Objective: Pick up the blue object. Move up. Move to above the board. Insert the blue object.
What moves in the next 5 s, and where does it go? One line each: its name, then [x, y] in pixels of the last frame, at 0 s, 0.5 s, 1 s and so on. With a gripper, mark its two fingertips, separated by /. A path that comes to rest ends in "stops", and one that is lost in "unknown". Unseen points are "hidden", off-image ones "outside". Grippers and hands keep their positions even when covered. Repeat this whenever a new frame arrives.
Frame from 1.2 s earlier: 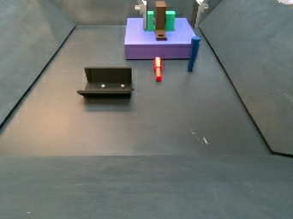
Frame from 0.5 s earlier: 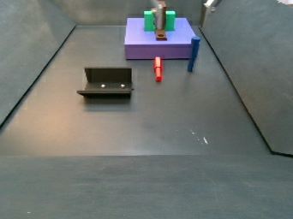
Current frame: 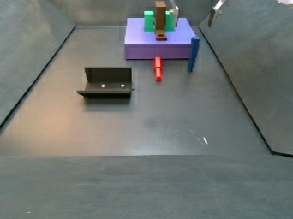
blue peg: [194, 54] [194, 54] [194, 54] [194, 54] [194, 54] [194, 54] [195, 54] [196, 54] [198, 52] [199, 50] [202, 40]
gripper: [174, 25]/[208, 26] [178, 34]/[208, 35] [179, 41]/[208, 42] [179, 44]/[209, 45] [180, 52]/[210, 53] [180, 50]/[209, 52] [186, 50]/[204, 51] [188, 51]/[201, 51] [189, 51]/[202, 51] [191, 51]/[205, 51] [195, 37]/[209, 37]

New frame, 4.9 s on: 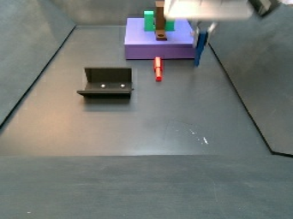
blue peg: [201, 48] [208, 16] hidden hidden hidden hidden hidden [158, 4] [158, 7] [158, 11] [157, 12]
gripper: [192, 44]/[206, 44] outside outside outside outside outside outside outside [153, 1]/[163, 1] [151, 9]/[161, 9] [152, 11]/[162, 11]

